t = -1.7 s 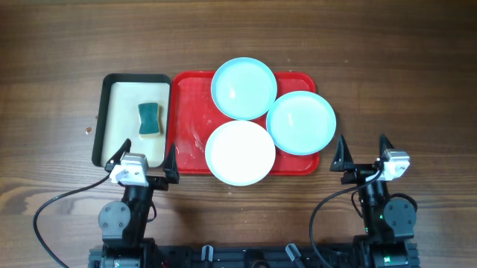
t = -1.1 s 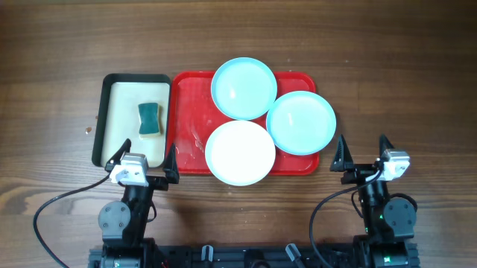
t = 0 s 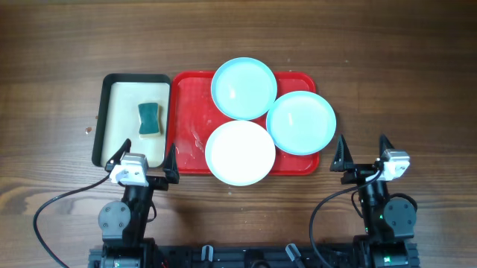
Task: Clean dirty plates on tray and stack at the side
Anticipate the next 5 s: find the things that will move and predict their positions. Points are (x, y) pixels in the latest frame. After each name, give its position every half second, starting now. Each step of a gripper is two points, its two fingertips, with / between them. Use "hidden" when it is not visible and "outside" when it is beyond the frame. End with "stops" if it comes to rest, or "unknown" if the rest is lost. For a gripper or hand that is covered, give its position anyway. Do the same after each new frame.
white plate: (240, 153) (240, 153) (240, 153) (240, 153) (240, 153) (240, 153) (240, 153) (240, 153) (237, 152) (231, 149) (230, 147)
robot's left gripper: (128, 143)/(168, 143) (128, 143)/(168, 143) (128, 143)/(168, 143) (128, 143)/(168, 143) (135, 140)/(174, 143) (123, 112)/(167, 108) (141, 121)/(173, 112) (133, 130)/(162, 120) (134, 129)/(161, 120) (134, 129)/(161, 120) (129, 131)/(156, 122)
robot's right gripper: (341, 136)/(380, 135) (341, 136)/(380, 135) (341, 136)/(379, 135) (341, 135)/(377, 135) (337, 137)/(368, 137) (338, 110)/(376, 113) (301, 123)/(313, 125) (275, 148)/(284, 147) (274, 149)/(276, 149) (268, 150)/(268, 150) (264, 141)/(264, 141)

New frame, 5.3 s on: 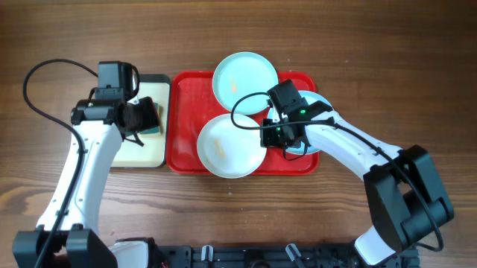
green and yellow sponge: (150, 120) (150, 120) (150, 120) (150, 120) (147, 121) (143, 122) (143, 125) (143, 125) (144, 125) (142, 116) (140, 102)
robot's left gripper: (134, 124)/(149, 118) (134, 121)/(148, 117) (140, 125)/(150, 123) (146, 126)/(146, 126) (136, 111)/(137, 111) (135, 117)/(135, 117) (143, 138)/(143, 138) (141, 137)/(141, 137) (139, 126)/(139, 126) (138, 115)/(138, 115) (135, 106)/(135, 106)

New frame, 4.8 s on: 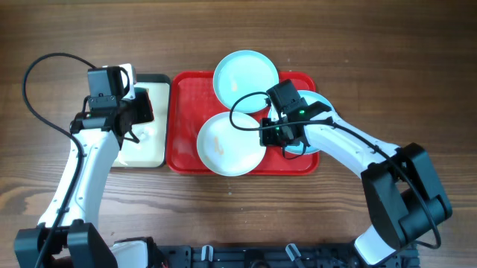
white plate: (231, 144) (231, 144) (229, 142) (228, 141) (228, 140) (228, 140) (227, 139) (227, 139) (227, 139) (224, 139) (222, 139)
green and yellow sponge: (140, 104) (139, 98) (151, 97) (167, 100) (193, 119) (214, 134) (214, 136) (218, 138) (228, 137) (222, 136) (211, 136)
robot's left gripper: (136, 108)/(136, 108) (134, 101)/(134, 101) (147, 110)/(147, 110) (173, 105)/(173, 105) (213, 127)/(214, 127) (211, 138)/(211, 138) (213, 141)/(213, 141) (212, 141)/(212, 141) (223, 140)/(224, 140) (230, 130)/(230, 130) (207, 136)/(207, 136)

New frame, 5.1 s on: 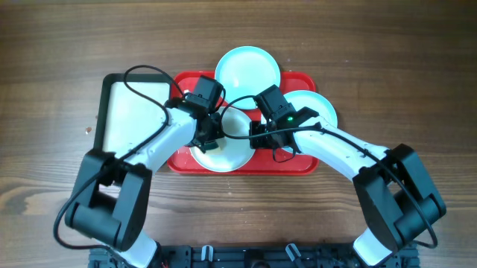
white plate: (222, 139) (223, 139) (224, 139) (221, 139) (220, 138) (219, 139) (210, 131) (171, 91) (149, 67) (140, 71) (133, 59)
green and yellow sponge: (209, 137) (213, 138) (230, 133) (226, 130) (194, 129) (138, 132) (122, 139) (125, 144) stops
robot's left gripper: (206, 138)/(206, 138) (211, 138)/(212, 138) (230, 136)/(230, 136) (241, 138)/(241, 138) (190, 118)/(190, 118) (118, 132)/(119, 132) (114, 141)/(114, 141) (116, 147)/(116, 147) stops
robot's right gripper: (255, 139)/(255, 139) (255, 139)/(256, 139) (256, 140)/(256, 140) (256, 140)/(256, 140) (248, 141)/(257, 141) (251, 141)/(252, 142) (248, 128)/(248, 128) (209, 86)/(209, 86) (186, 61)/(186, 61) (169, 52)/(169, 52) (151, 40)/(151, 40)

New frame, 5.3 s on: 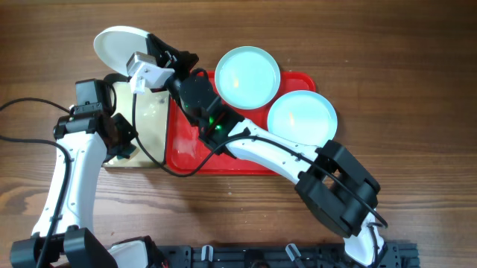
white plate: (128, 52) (128, 52) (127, 52) (171, 58) (214, 65) (264, 65) (320, 62) (355, 63) (355, 73) (354, 77) (354, 77)
green and yellow sponge: (125, 144) (125, 144) (125, 144) (126, 143) (126, 143) (133, 138) (145, 131) (151, 127) stops
robot's left gripper: (116, 146)/(116, 146) (116, 146)/(116, 146) (116, 145)/(116, 145) (117, 145)/(117, 145) (117, 145)/(117, 145) (121, 143)/(121, 143) (149, 125)/(150, 125) (145, 125)/(145, 125) stops
robot's right gripper: (150, 37)/(150, 37) (148, 38)/(148, 38) (150, 37)/(150, 37) (165, 65)/(165, 65) (209, 51)/(209, 51) (322, 45)/(322, 45) (376, 51)/(376, 51) (392, 63)/(393, 63) (387, 82)/(387, 82) (373, 73)/(389, 83) (298, 60)/(316, 60)

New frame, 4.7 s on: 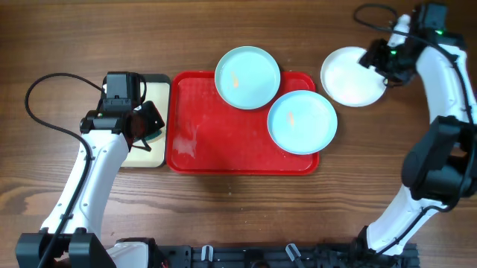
robot's right gripper: (354, 61)/(371, 68) (282, 59)/(301, 56) (275, 76)/(286, 74) (271, 80)/(271, 80) (264, 84)/(264, 84) (249, 97)/(249, 97) (241, 110)/(242, 110) (233, 106)/(244, 103) (236, 96)/(250, 93) (238, 92)/(253, 88) (242, 87)/(256, 84)

